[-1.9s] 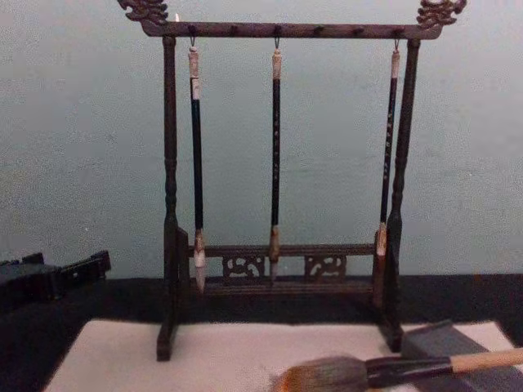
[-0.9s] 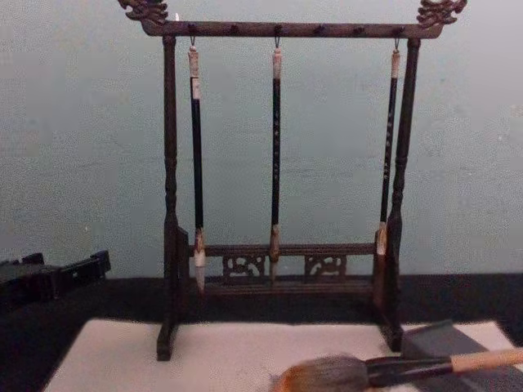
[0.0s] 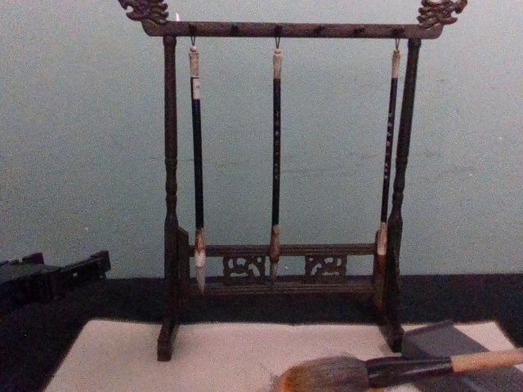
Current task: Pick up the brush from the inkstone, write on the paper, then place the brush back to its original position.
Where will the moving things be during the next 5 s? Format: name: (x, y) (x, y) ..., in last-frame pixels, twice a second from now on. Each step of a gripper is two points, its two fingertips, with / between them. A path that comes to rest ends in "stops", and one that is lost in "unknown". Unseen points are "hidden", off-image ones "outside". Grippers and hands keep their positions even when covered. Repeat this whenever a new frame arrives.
large calligraphy brush with wooden handle: (443, 365) (443, 365) (442, 367) (442, 366) (439, 354) (434, 324) (410, 300) (356, 308) (303, 366) (309, 390) (354, 381)
right gripper: outside outside outside outside outside outside (500, 216)/(508, 229) (456, 206)/(465, 217) (393, 254)/(403, 261) (387, 301)/(397, 306) (443, 284)/(452, 291)

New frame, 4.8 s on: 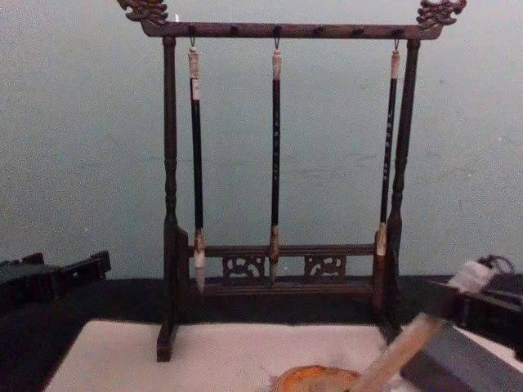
large calligraphy brush with wooden handle: (345, 390) (369, 363) (367, 336) (331, 366) (349, 390) (417, 375) (429, 341) (391, 373) (400, 390) (429, 389) (422, 345)
right gripper: (430, 298)/(439, 305) (463, 262)/(472, 271) (471, 227)/(479, 237) (423, 271)/(432, 279) (437, 308)/(446, 315) (490, 308)/(498, 315) outside (467, 322)/(476, 328) (490, 322)/(498, 329) outside outside

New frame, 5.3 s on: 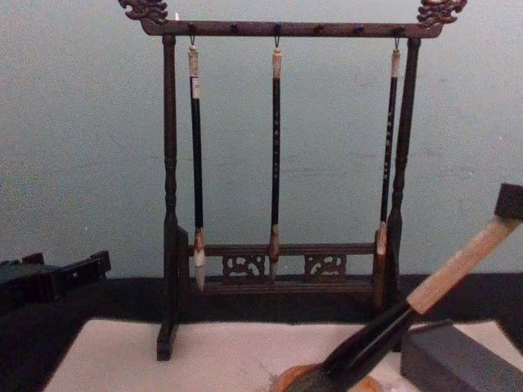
large calligraphy brush with wooden handle: (409, 309) (413, 272) (416, 290) (424, 319) (427, 324) (435, 322) (445, 321) (451, 323) (445, 325) (440, 324) (439, 323)
right gripper: (503, 201)/(511, 212) (495, 183)/(503, 194) (496, 210)/(503, 220) (500, 242)/(507, 252) (504, 250)/(510, 260) (511, 251)/(518, 261) (518, 250)/(521, 261) outside outside (518, 259)/(521, 270) (515, 257)/(521, 269)

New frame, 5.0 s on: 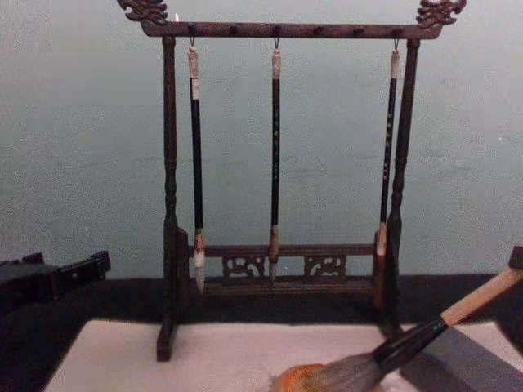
large calligraphy brush with wooden handle: (439, 323) (439, 323) (448, 327) (455, 339) (446, 368) (443, 374) stops
right gripper: (515, 257)/(521, 269) (503, 251)/(521, 274) (505, 246)/(521, 282) outside outside outside outside outside (500, 384)/(490, 302) (460, 386)/(478, 320) (410, 389)/(463, 342)

